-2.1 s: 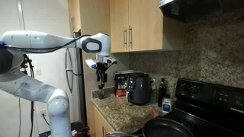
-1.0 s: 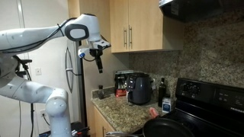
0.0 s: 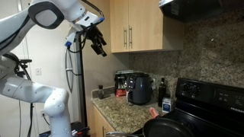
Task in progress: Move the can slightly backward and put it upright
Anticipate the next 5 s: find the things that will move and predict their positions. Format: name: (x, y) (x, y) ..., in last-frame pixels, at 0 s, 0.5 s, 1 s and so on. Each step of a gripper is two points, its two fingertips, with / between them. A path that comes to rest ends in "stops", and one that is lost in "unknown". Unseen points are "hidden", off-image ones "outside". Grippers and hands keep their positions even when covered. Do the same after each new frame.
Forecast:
gripper: (106, 56)/(106, 46) (107, 55)/(106, 45) (113, 59)/(113, 49) (118, 75)/(120, 66) (123, 86)/(127, 78) (127, 90)/(132, 82) (131, 92)/(138, 85) (133, 93)/(142, 87) (138, 96)/(148, 93) (140, 98)/(150, 95) (146, 103)/(156, 101)

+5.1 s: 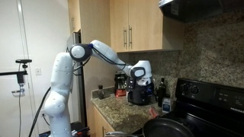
pink soda can: (154, 113) (154, 113) (154, 113) (154, 113) (154, 113) (154, 113) (155, 113) (159, 109) (162, 105) (156, 103) (149, 102)
gripper: (146, 103)/(156, 101) (144, 104)/(154, 103) (146, 104)/(156, 103) (150, 109)/(158, 106) (151, 113)/(160, 110) (152, 117)/(161, 115) (154, 119)/(160, 117) (155, 117)/(160, 115) (161, 108)/(165, 105) (150, 106)/(153, 104) (146, 103)/(149, 101)

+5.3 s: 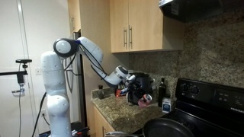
pink soda can: (145, 101) (143, 105) (141, 110) (140, 113) (140, 114) (141, 117) stops
gripper: (146, 101)/(148, 100) (142, 103)/(143, 101) (144, 105)/(145, 104) (141, 111)/(142, 110) (140, 113)/(142, 112) (140, 116)/(143, 115) (142, 113)/(144, 112) (142, 115)/(144, 114) (141, 116)/(143, 115) stops

